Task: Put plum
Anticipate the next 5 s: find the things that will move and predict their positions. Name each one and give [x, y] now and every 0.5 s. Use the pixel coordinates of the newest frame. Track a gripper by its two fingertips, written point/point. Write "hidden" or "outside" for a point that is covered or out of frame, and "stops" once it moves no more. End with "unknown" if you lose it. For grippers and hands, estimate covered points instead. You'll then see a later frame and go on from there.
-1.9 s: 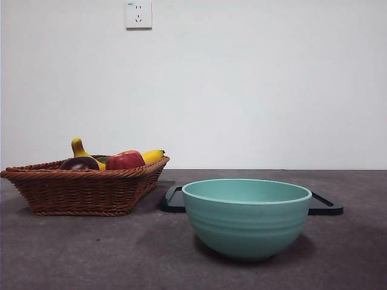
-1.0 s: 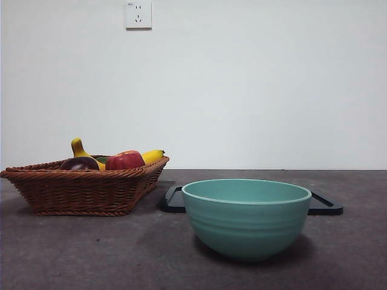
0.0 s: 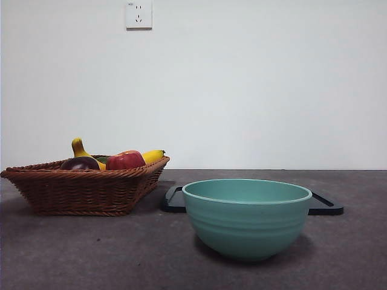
dark purple plum: [79, 175] [79, 175] [79, 175] [79, 175] [79, 175] [78, 174] [102, 106] [202, 89] [239, 181] [247, 199] [251, 209]
left gripper: outside outside [13, 63]/[61, 41] [57, 140]/[103, 132] [61, 172]/[106, 170] [63, 175]/[99, 174] [84, 105]/[121, 105] [179, 94]/[224, 78] [215, 174]/[266, 176] [225, 175]/[277, 175] [195, 102]/[238, 95]

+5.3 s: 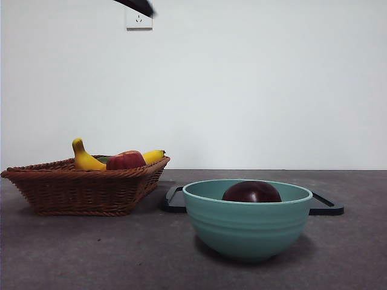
dark purple plum: [251, 209] [251, 209] [251, 209] [251, 209] [251, 209] [245, 184] [237, 150] [242, 172] [241, 178] stops
teal bowl: [247, 218] [247, 218] [247, 218] [247, 218] [247, 218] [241, 191] [234, 155] [238, 175] [237, 182] stops
left gripper: [152, 15]/[184, 0] [73, 60]/[108, 12] [70, 71]/[103, 12] stops
right gripper: outside outside outside outside [275, 187]/[301, 192] [271, 172]/[280, 175] [262, 142]/[268, 144] [264, 165]/[268, 166] [259, 167]/[278, 172] [300, 50]/[323, 58] [360, 39]/[381, 57]

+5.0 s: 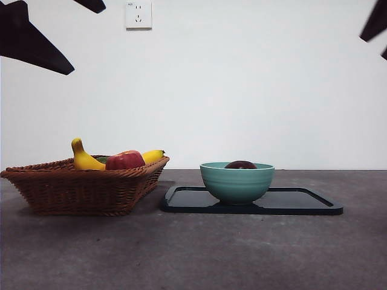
dark purple plum: [241, 178] [241, 178] [241, 178] [241, 178] [241, 178] [241, 178] [240, 178] [243, 165] [200, 66] [109, 6] [76, 85]
left gripper: [72, 72]/[103, 10] [72, 72]/[104, 10] [85, 68]/[117, 10] [145, 68]/[182, 29] [210, 118]/[246, 103] [224, 164]/[260, 157] [225, 172]/[259, 172] [229, 160]/[259, 160] [185, 62]/[214, 58] [93, 4]/[124, 2] [59, 79]/[93, 77]
right gripper: [362, 39]/[383, 57] [380, 42]/[386, 61] stops

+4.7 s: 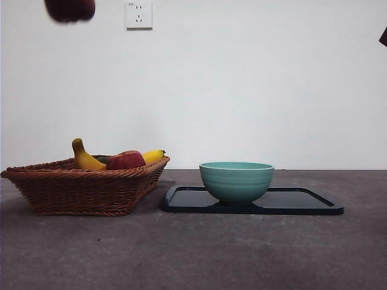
dark purple plum: [70, 2] [80, 125] [87, 175] stops
teal bowl: [236, 182] [236, 182] [236, 182] [236, 182] [236, 182] [236, 182] [236, 182] [236, 182] [236, 182] [241, 96] [247, 155]
left gripper: [54, 0]/[86, 0] [63, 118]/[97, 116] [74, 164]/[103, 162] [67, 125]/[102, 117] [45, 65]/[69, 41] [27, 35]/[38, 0] [25, 35]/[33, 0] stops
right gripper: [381, 42]/[386, 62] [381, 42]/[386, 62] [381, 42]/[386, 62] [381, 42]/[386, 62] [381, 42]/[386, 62] [381, 42]/[386, 62] [330, 48]/[359, 72] [271, 109]/[299, 122] [259, 165]/[272, 170] [269, 92]/[278, 95] [275, 148]/[287, 150]

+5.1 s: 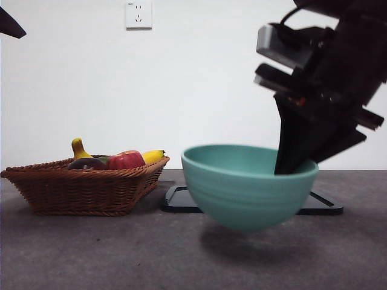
teal bowl: [249, 186] [250, 218] stops
left gripper: [24, 36]/[32, 0] [24, 36]/[32, 0] [24, 36]/[32, 0] [27, 28]/[35, 0] [33, 16]/[40, 0] outside outside outside outside outside outside
right gripper: [276, 178]/[289, 180] [276, 196]/[295, 200] [285, 111]/[326, 126] [364, 40]/[386, 63] [377, 37]/[384, 45] [374, 35]/[382, 42] [373, 34]/[381, 41] [373, 34]/[381, 41] [373, 34]/[381, 41] outside outside

